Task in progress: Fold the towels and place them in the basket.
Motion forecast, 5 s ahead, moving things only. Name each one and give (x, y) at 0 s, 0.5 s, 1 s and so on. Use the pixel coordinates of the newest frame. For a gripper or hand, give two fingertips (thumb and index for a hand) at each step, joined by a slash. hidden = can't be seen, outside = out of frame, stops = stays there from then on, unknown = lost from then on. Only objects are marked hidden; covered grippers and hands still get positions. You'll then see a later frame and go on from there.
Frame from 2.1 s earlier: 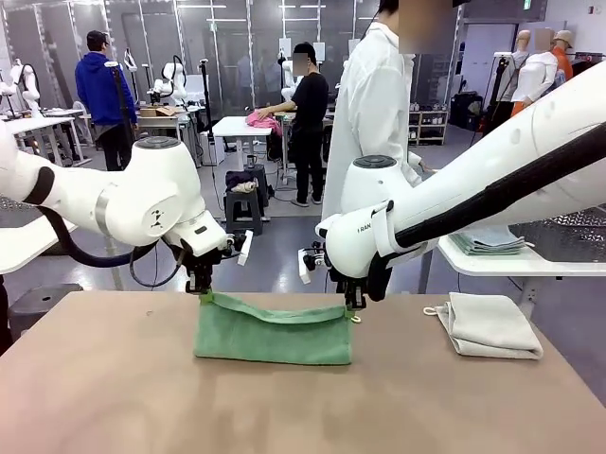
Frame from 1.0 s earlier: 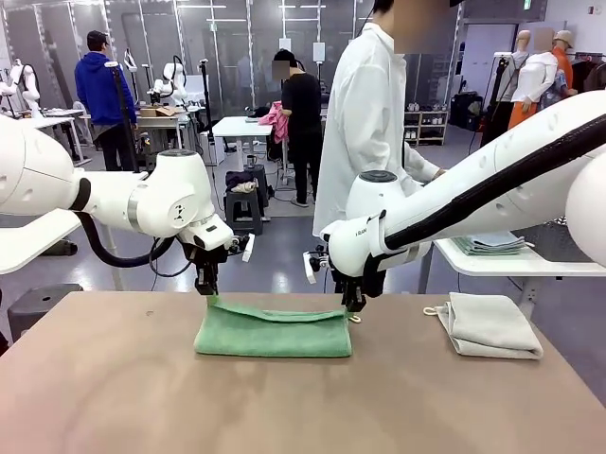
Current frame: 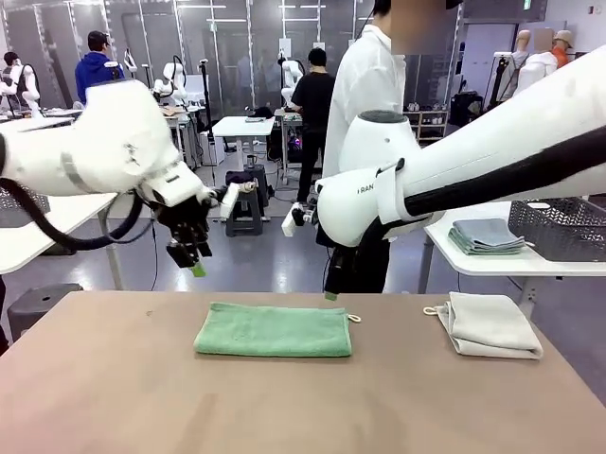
robot's left gripper: (200, 274)/(208, 255) (164, 271)/(173, 251) (145, 272)/(155, 255) (144, 276)/(154, 259) (143, 281)/(154, 265) stops
robot's right gripper: (342, 267)/(329, 296) (350, 281)/(319, 305) (351, 279)/(319, 303) (362, 289)/(326, 304) (374, 299)/(335, 303) (377, 326)/(338, 323) (374, 326)/(336, 323) (372, 326)/(334, 322) (370, 328)/(333, 322) (364, 331)/(330, 325) (358, 334)/(330, 329)

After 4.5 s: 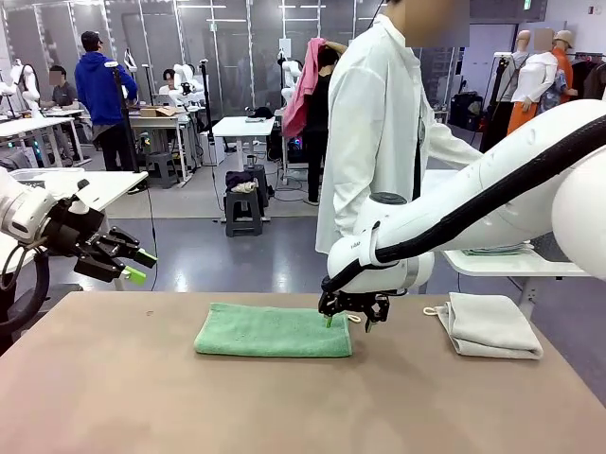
green towel: (274, 331) (274, 331) (274, 331) (274, 331) (274, 331) (274, 331) (278, 332) (293, 332) (308, 333) (310, 332) (293, 332)
stack of folded towels: (492, 236) (492, 236) (492, 236) (492, 236) (492, 236) (492, 236) (492, 235) (484, 231) hidden hidden (498, 149)
dark gray plastic basket: (571, 231) hidden hidden hidden hidden hidden hidden hidden hidden (489, 203) hidden
hand on the left: outside outside outside (470, 246)/(465, 257) (493, 240)/(489, 256) (503, 237)/(502, 257) (505, 235)/(500, 253) (495, 230)/(491, 247) outside outside (499, 135)/(495, 150)
robot's right gripper: (364, 331)/(330, 325) (358, 334)/(330, 329) (358, 333)/(327, 329) (352, 333)/(328, 330) (352, 333)/(328, 329) (344, 333)/(333, 331) (341, 331)/(335, 331) (350, 330)/(348, 330) (380, 323)/(378, 323) (356, 300)/(354, 300) (303, 309)/(301, 309)

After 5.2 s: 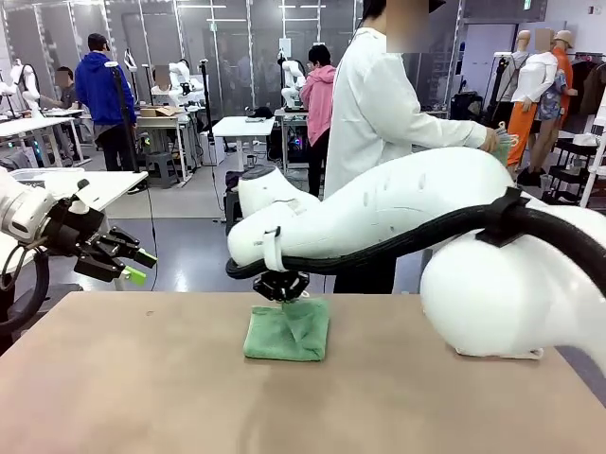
hand on the left: (499, 135)/(495, 150) outside outside outside (413, 233)/(402, 245) outside outside outside outside (291, 267)/(286, 272) (293, 260)/(287, 266)
robot's right gripper: (288, 307)/(286, 308) (279, 307)/(277, 307) (277, 309)/(260, 310) (273, 301)/(243, 302) (315, 289)/(278, 283) (348, 305)/(310, 293) (348, 307)/(310, 294) (348, 307)/(310, 294) (348, 307)/(310, 294) (346, 317)/(308, 304) (343, 322)/(308, 308)

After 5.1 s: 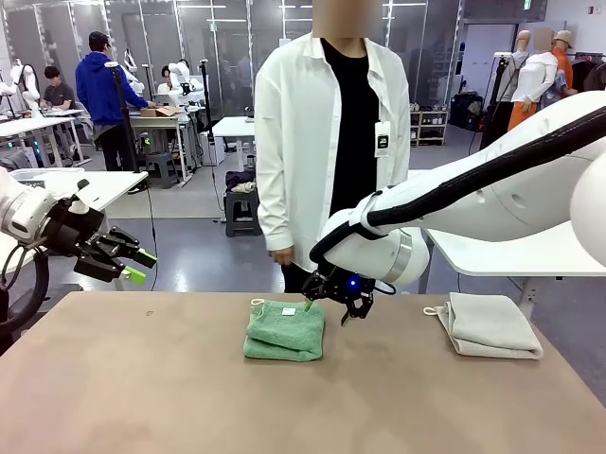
green towel: (285, 331) (285, 331) (285, 331) (285, 331) (285, 331) (285, 331) (285, 330) (310, 318) (377, 293) (434, 282) (456, 282)
hand on the left: (294, 259)/(288, 265) (312, 258)/(307, 264) (305, 251)/(300, 258) (295, 252)/(291, 259) (284, 255)/(281, 262) (283, 255)/(280, 263) (285, 255)/(283, 263) (289, 254)/(286, 262) (288, 255)/(285, 262) (281, 257)/(278, 265) (269, 259)/(267, 266)
robot's right gripper: (342, 323)/(308, 308) (335, 327)/(302, 310) (330, 330)/(302, 315) (324, 330)/(304, 319) (313, 328)/(310, 326) (311, 327)/(309, 326) (311, 327)/(309, 326) (320, 294)/(318, 293) (383, 258)/(381, 257) (443, 246)/(441, 244) (466, 250)/(463, 249)

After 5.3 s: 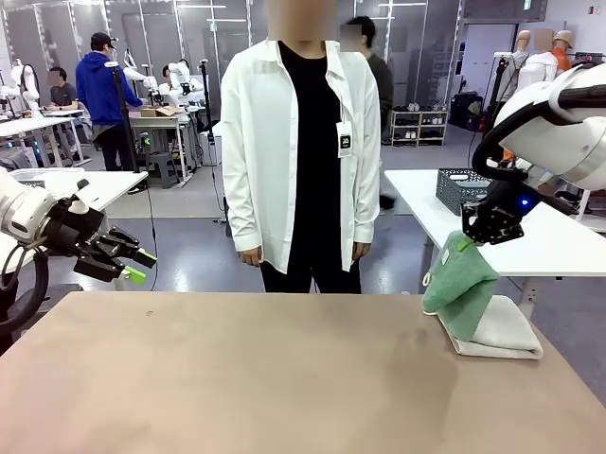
green towel: (460, 284) (460, 283) (470, 274) (477, 283) (480, 291) (491, 303) (497, 307) (503, 312) (504, 319) stops
hand on the left: (261, 259)/(259, 267) (268, 262)/(265, 270) (288, 261)/(285, 269) (300, 264)/(297, 271) (305, 264)/(302, 271) (307, 263)/(304, 271) (308, 263)/(304, 271) (309, 262)/(305, 270) (311, 262)/(307, 269) (316, 260)/(312, 268) (323, 259)/(320, 267)
hand on the right: (355, 253)/(353, 260) (361, 253)/(360, 259) (379, 255)/(377, 262) (390, 260)/(389, 266) (396, 262)/(394, 269) (398, 262)/(395, 270) (398, 262)/(396, 270) (399, 263)/(397, 270) (402, 263)/(399, 270) (405, 264)/(403, 270) (411, 264)/(410, 270)
robot's right gripper: (464, 250)/(462, 249) (463, 250)/(461, 248) (475, 240)/(473, 239) (484, 250)/(483, 247) (489, 257)/(488, 255) (510, 277)/(505, 270) (525, 288)/(510, 268) (547, 290)/(519, 267) (545, 273)/(506, 256) (541, 224)/(493, 210) (562, 180)/(507, 170)

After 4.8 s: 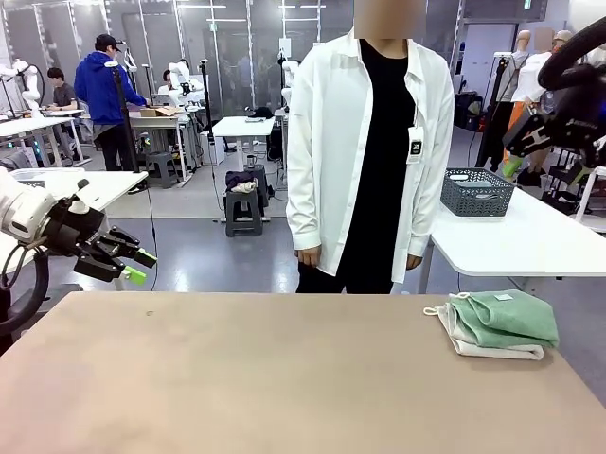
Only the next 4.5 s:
green towel: (504, 319) (504, 319) (504, 319) (504, 319) (499, 318) (476, 310) (455, 267) (453, 193) (482, 174) (476, 184)
beige towel: (490, 326) (490, 326) (490, 326) (490, 326) (486, 327) (469, 327) (451, 289) (454, 204) (480, 186) (475, 195)
hand on the left: (320, 259)/(316, 267) (329, 259)/(325, 267) (325, 270)/(322, 277) (319, 282)/(316, 290) (305, 297)/(300, 305) outside (356, 276)/(351, 288) (453, 197)/(457, 221) (498, 175)/(493, 184) (471, 204)/(461, 217)
hand on the right: (408, 264)/(407, 270) (415, 264)/(414, 270) (413, 265)/(412, 271) (436, 271)/(438, 278) (523, 291)/(541, 303) (480, 297)/(506, 299) (455, 249)/(468, 250) (443, 182)/(453, 182) outside (466, 181)/(481, 173)

